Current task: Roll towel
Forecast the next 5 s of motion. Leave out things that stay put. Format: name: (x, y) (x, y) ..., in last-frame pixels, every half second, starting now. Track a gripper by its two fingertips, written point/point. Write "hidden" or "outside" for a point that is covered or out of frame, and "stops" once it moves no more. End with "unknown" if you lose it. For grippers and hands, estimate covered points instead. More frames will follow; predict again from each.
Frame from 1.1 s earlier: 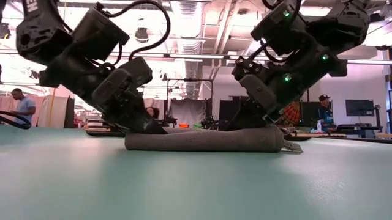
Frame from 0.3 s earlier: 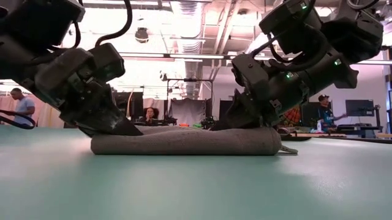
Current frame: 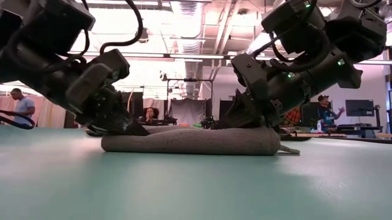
robot's left gripper: (134, 157)/(134, 157) (136, 153)/(136, 153) (137, 112)/(137, 112) (143, 75)/(143, 75) outside outside (93, 41)/(93, 41) (89, 41)/(89, 41) (79, 43)/(79, 43) stops
robot's right gripper: (224, 177)/(225, 177) (222, 170)/(222, 170) (218, 156)/(219, 156) (218, 103)/(219, 105) (262, 1)/(261, 4) (306, 21)/(305, 23) (311, 56)/(310, 58) (309, 61)/(308, 63) stops

